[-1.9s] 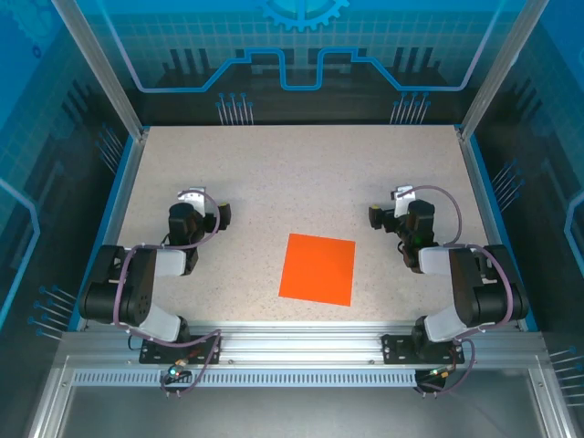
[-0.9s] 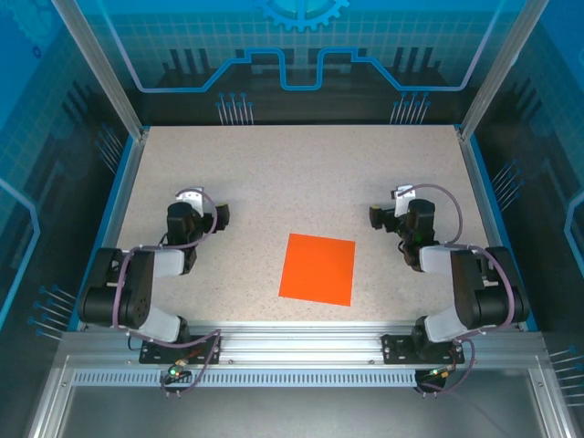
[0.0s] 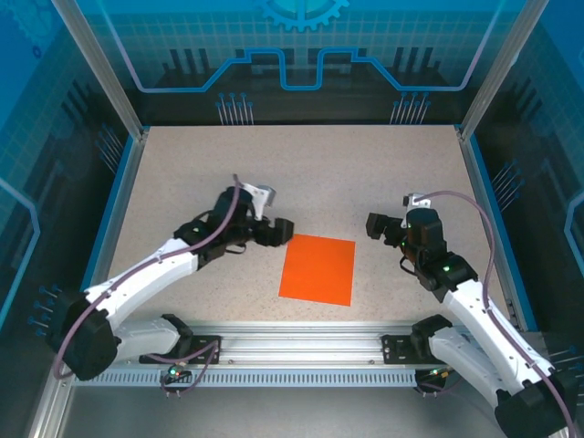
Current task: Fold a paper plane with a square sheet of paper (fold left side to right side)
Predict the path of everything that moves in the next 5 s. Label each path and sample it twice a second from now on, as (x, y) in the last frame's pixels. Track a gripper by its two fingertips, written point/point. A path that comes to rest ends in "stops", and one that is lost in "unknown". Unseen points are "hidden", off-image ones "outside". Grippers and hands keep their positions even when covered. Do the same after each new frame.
orange paper sheet: (318, 269) (318, 269) (318, 269) (315, 261) (314, 255) (314, 248) (314, 245) stops
robot's left gripper: (267, 220)/(291, 227) (323, 260)/(338, 269) (321, 264)/(332, 271) (312, 254)/(322, 259) (311, 237)/(321, 243) (309, 227)/(325, 233) (284, 243)/(301, 241) (283, 257)/(299, 252) (283, 264)/(298, 259) stops
robot's right gripper: (375, 216)/(408, 221) (376, 230)/(408, 236) (386, 235)/(417, 244) (391, 242)/(422, 252) (394, 248)/(427, 258) (384, 247)/(417, 257) (351, 235)/(383, 237) (323, 216)/(352, 216) (318, 218)/(347, 217) (311, 226)/(340, 223) (311, 238)/(331, 235)

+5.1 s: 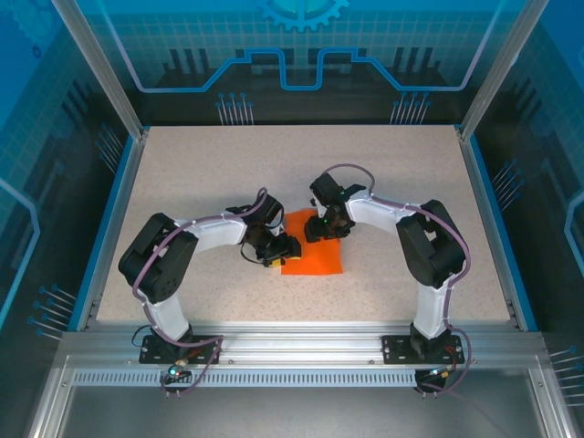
orange paper sheet: (311, 243) (317, 223) (323, 203) (305, 198) (304, 199) (304, 223) (304, 247) (303, 256) (301, 257) (302, 257) (309, 257)
robot's left gripper: (283, 263)/(298, 258) (262, 239)/(279, 231) (257, 197)/(271, 194) (271, 182)/(276, 189) (281, 193)/(281, 193) (284, 202)/(284, 202) (286, 237)/(286, 237) (282, 248)/(283, 248) (280, 249)/(280, 248) (280, 251)/(287, 248) (297, 248)/(309, 242)
robot's right gripper: (312, 239)/(328, 236) (312, 233)/(321, 232) (317, 202)/(323, 201) (309, 198)/(311, 193) (310, 197)/(313, 193) (324, 201)/(342, 194) (328, 229)/(352, 230) (329, 238)/(341, 240) (322, 243)/(323, 244) (322, 250)/(322, 250) (321, 250)/(323, 250)

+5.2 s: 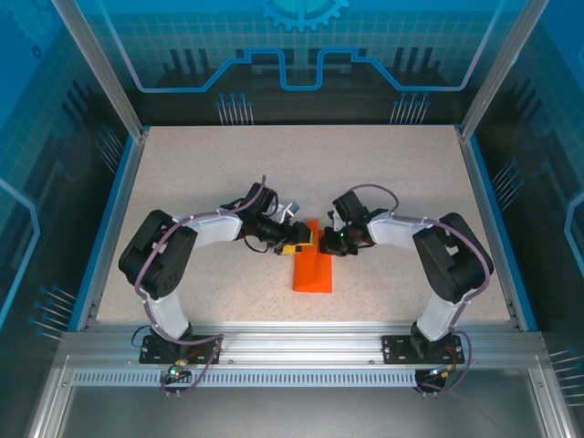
robot's left gripper: (301, 250)/(313, 244) (303, 248)/(309, 245) (303, 247)/(307, 245) (302, 249)/(307, 246) (290, 251)/(302, 247) (296, 257)/(309, 255) stops
robot's right gripper: (322, 251)/(324, 251) (324, 230)/(333, 232) (316, 240)/(326, 244) (319, 245)/(320, 245) (327, 251)/(327, 251) (328, 253)/(329, 253) (328, 253)/(337, 255) (342, 242)/(364, 248) stops

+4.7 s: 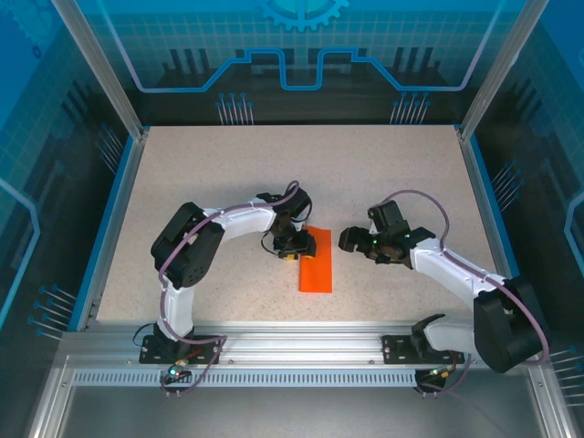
robot's left gripper: (296, 259)/(311, 258) (296, 259)/(311, 258) (296, 259)/(310, 259) (296, 259)/(311, 258) (297, 258)/(313, 258) (309, 248)/(315, 248) (315, 258)/(318, 258) (305, 266)/(307, 266) (298, 265)/(300, 265) (289, 256)/(291, 256) (308, 258)/(311, 258)
robot's right gripper: (344, 243)/(367, 250) (342, 244)/(364, 251) (333, 260)/(335, 260) (328, 261)/(329, 261) stops

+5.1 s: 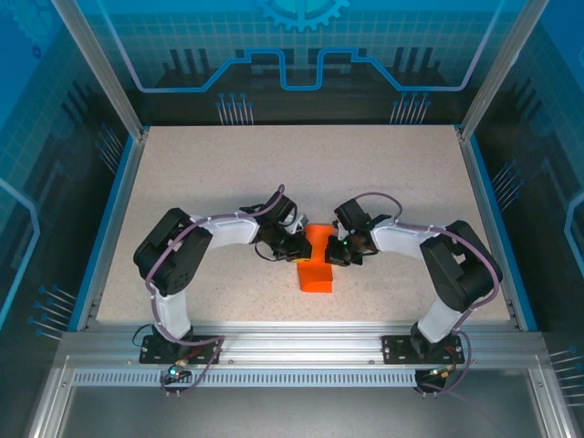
robot's left gripper: (308, 259)/(311, 259) (308, 264)/(311, 264) (308, 265)/(311, 264) (308, 265)/(311, 264) (308, 266)/(311, 266) (303, 280)/(306, 280) (300, 287)/(303, 287) (298, 297)/(301, 297) (294, 284)/(298, 283) (306, 276)/(309, 276) (306, 279)/(309, 278)
robot's right gripper: (328, 262)/(329, 262) (328, 262)/(329, 262) (325, 252)/(325, 252) (316, 247)/(317, 247) (318, 249)/(319, 249) stops

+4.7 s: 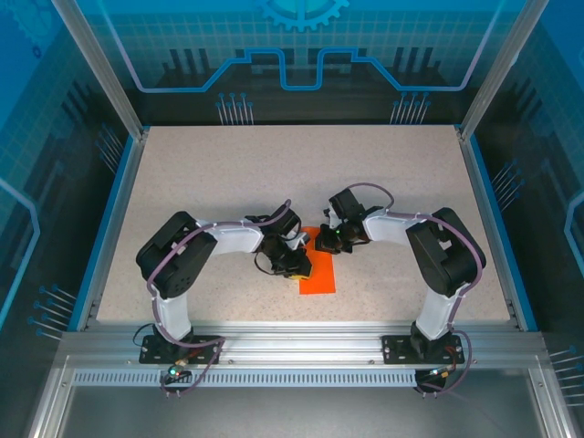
robot's left gripper: (305, 278)/(309, 278) (306, 279)/(309, 278) (306, 280)/(310, 280) (307, 276)/(311, 276) (312, 259)/(313, 259) (309, 259)/(310, 259) (305, 257)/(306, 257) (300, 250)/(300, 250) (296, 232)/(296, 232) (293, 230)/(293, 230) (303, 241)/(304, 241)
robot's right gripper: (317, 249)/(318, 250) (322, 241)/(325, 242) (326, 277)/(327, 277) (326, 280)/(327, 280) stops

